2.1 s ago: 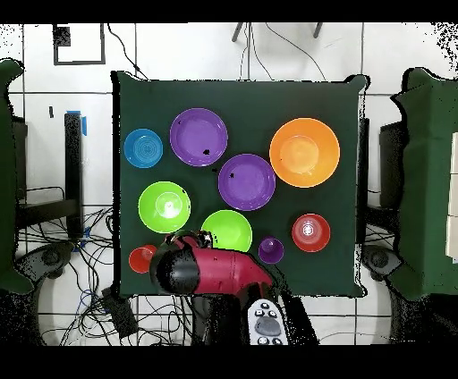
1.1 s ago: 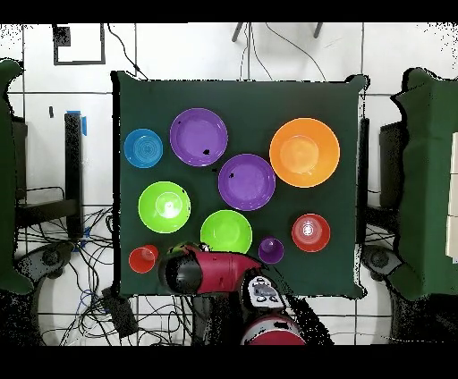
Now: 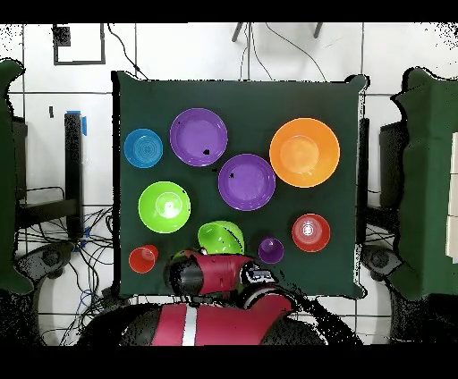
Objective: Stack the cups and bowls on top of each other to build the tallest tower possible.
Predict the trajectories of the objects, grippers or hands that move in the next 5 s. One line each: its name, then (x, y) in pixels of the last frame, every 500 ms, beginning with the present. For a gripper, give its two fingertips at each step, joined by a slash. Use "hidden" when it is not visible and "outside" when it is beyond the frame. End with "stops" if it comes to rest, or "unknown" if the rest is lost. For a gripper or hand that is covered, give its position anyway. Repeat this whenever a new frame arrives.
green bowl: (221, 242) (223, 240) (238, 241) (238, 241) (238, 241) (238, 241) (238, 241) (238, 241) (237, 241) (236, 246) (235, 253)
gripper: (186, 254)/(199, 251) (187, 255)/(199, 251) (191, 242)/(204, 239) (195, 233)/(208, 230) (192, 232)/(205, 229) (194, 230)/(208, 228) (203, 229)/(216, 228) (205, 234)/(218, 233) (209, 246)/(222, 245) (212, 253)/(225, 253) (212, 253)/(224, 252)

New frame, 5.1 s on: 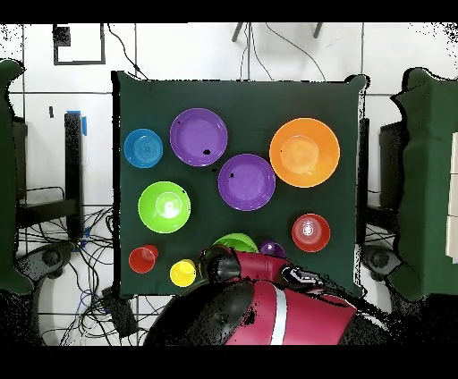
green bowl: (235, 255) (235, 255) (235, 253) (243, 244) stops
purple cup: (273, 252) (273, 252) (273, 252) (284, 251) (297, 260) hidden hidden hidden hidden hidden hidden
gripper: (212, 253)/(224, 252) (212, 252)/(224, 252) (212, 252)/(225, 251) (211, 247)/(224, 246) (210, 243)/(223, 242) (211, 239)/(224, 238) (212, 236)/(225, 235) (212, 235)/(225, 234) (213, 234)/(225, 233) (218, 233)/(221, 232) (218, 234)/(221, 233)

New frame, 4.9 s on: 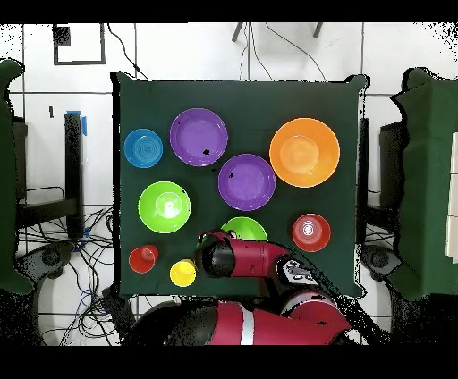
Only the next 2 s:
green bowl: (242, 242) (243, 242) (246, 235) (247, 227) (246, 224)
gripper: (218, 234)/(221, 233) (219, 232)/(222, 232) (223, 227)/(223, 227) (223, 226)/(223, 226) (221, 223)/(221, 223)

